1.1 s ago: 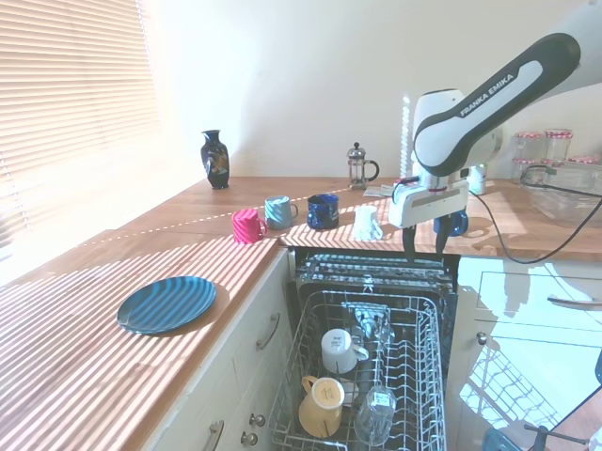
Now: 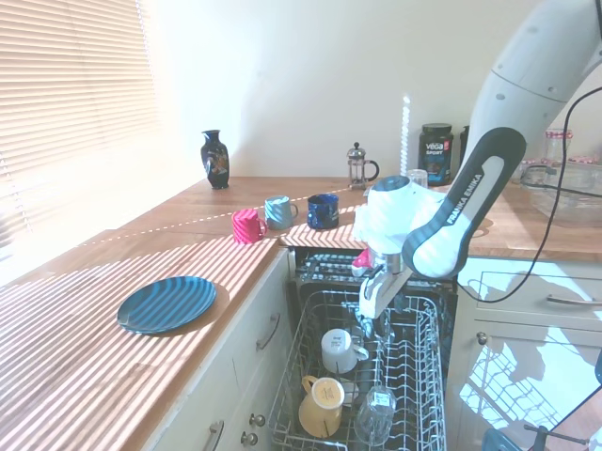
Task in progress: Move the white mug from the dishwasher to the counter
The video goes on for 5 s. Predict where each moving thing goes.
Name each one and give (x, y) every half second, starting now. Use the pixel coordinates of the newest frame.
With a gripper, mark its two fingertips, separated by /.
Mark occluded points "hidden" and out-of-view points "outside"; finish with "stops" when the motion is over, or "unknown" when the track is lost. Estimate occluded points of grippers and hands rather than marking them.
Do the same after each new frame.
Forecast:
white mug: (341, 351) (341, 351) (341, 351) (341, 351) (341, 351) (341, 352) (340, 352) (339, 352) (339, 343) (340, 325) (317, 299)
robot gripper: (370, 339)/(386, 320) (359, 354)/(374, 334) (347, 368)/(362, 349) (343, 375)/(357, 358) (341, 377)/(355, 362) (341, 377)/(356, 364) (344, 376)/(358, 365) (346, 375)/(361, 365) (351, 366)/(363, 358) (356, 348)/(365, 340) (333, 320)/(342, 311)

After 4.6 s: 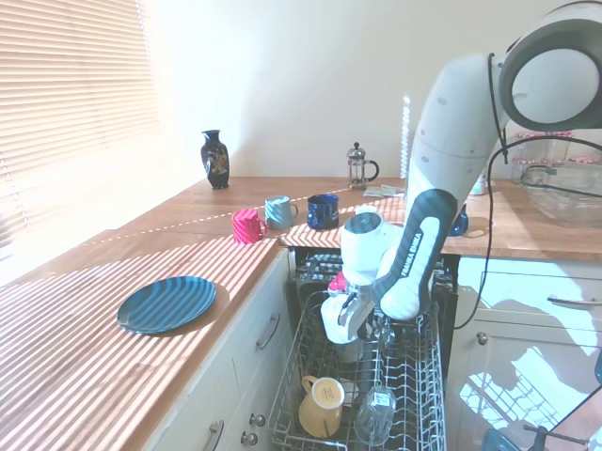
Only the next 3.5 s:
white mug: (340, 320) (311, 293) (282, 266) (253, 239) (235, 255) (229, 261) stops
robot gripper: (357, 344)/(365, 335) (327, 314)/(336, 305) (298, 284)/(307, 275) (269, 254)/(278, 244) (253, 269)/(261, 259) (245, 274)/(253, 266) stops

